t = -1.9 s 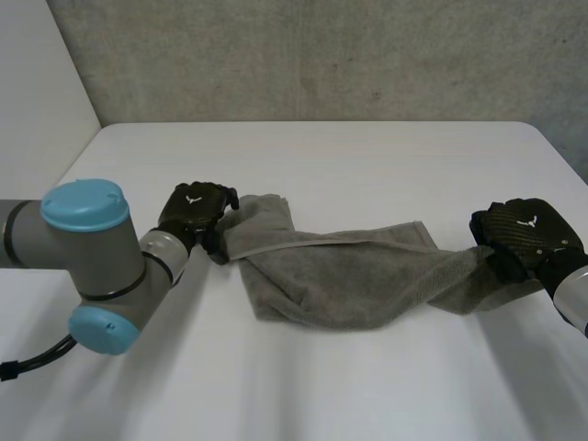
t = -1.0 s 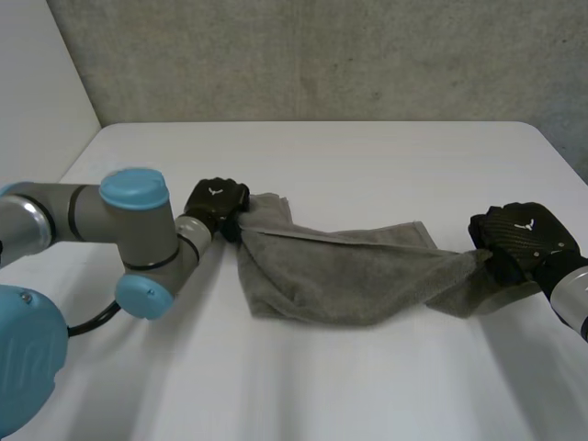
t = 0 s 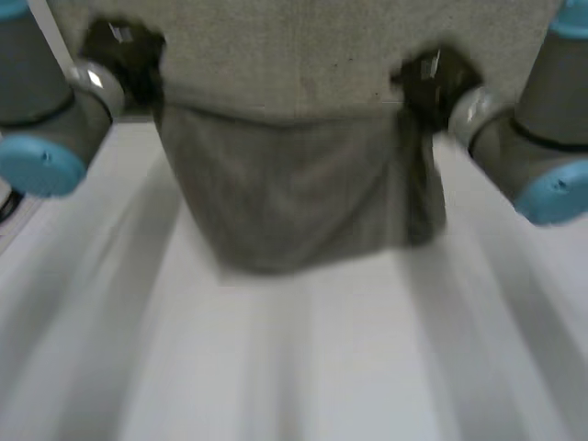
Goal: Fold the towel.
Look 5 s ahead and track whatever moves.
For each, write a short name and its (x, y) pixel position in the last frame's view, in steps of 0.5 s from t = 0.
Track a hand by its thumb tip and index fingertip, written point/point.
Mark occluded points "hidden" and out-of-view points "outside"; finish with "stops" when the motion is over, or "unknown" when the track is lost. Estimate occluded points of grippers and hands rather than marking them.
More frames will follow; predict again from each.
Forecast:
gray towel: (294, 179) (281, 205) (275, 225) (282, 237) (287, 246) (287, 246) (287, 246) (287, 246) (285, 243) (296, 234) (302, 229)
left robot hand: (150, 103)/(159, 85) (154, 190)/(166, 166) (152, 246)/(166, 218) (141, 256)/(155, 227) (131, 264)/(147, 234) (131, 263)/(146, 234) (130, 263)/(146, 233) (130, 263)/(146, 234) (131, 265)/(147, 235) (137, 277)/(152, 243) (137, 270)/(154, 236)
right robot hand: (418, 124)/(401, 101) (402, 226)/(373, 198) (397, 296)/(363, 262) (407, 319)/(379, 280) (415, 341)/(391, 297) (411, 354)/(384, 313) (407, 367)/(377, 329) (402, 376)/(368, 337) (424, 338)/(399, 302) (505, 274)/(488, 243) (529, 248)/(512, 217)

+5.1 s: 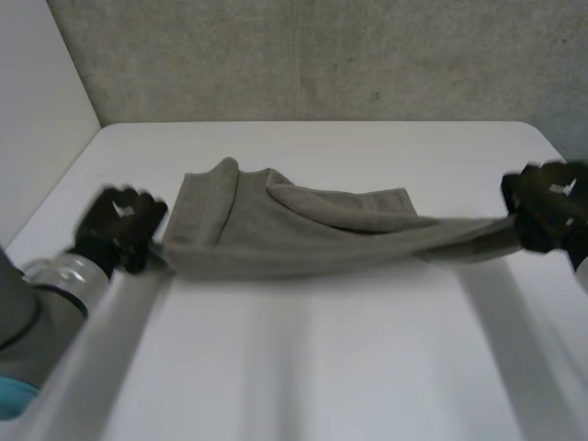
gray towel: (303, 228) (326, 223) (300, 131) (295, 158) (308, 229) (308, 244) (311, 241) (312, 240) (315, 241) (323, 243) (335, 248)
left robot hand: (137, 267)/(154, 233) (85, 170)/(103, 147) (89, 74)/(103, 51) (113, 152)/(128, 133) (88, 223)/(107, 198) (130, 209)/(142, 192) (160, 203)/(169, 173) (166, 238)/(178, 164) (166, 268)/(182, 185) (168, 268)/(183, 184) (168, 265)/(182, 179)
right robot hand: (530, 244)/(513, 214) (548, 183)/(524, 166) (519, 102)/(497, 80) (492, 164)/(469, 140) (520, 219)/(494, 198) (479, 214)/(459, 194) (453, 216)/(428, 171) (464, 249)/(434, 193) (481, 281)/(451, 235) (444, 275)/(419, 240) (343, 278)/(315, 239)

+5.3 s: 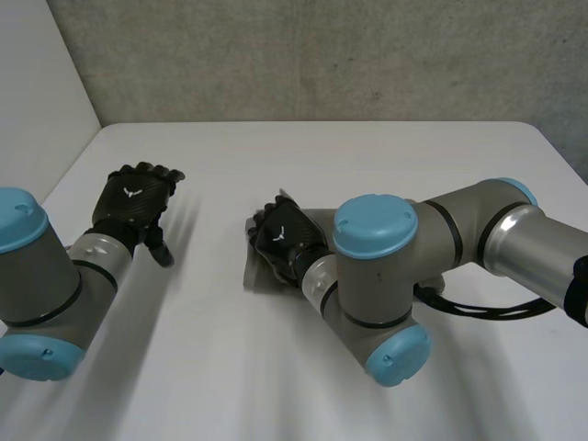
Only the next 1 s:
gray towel: (342, 251) (338, 250) (308, 242)
left robot hand: (168, 263)/(182, 176) (180, 270)/(198, 184) (177, 239)/(189, 145)
right robot hand: (283, 279)/(253, 239) (435, 297)/(406, 255) (283, 257)/(262, 220)

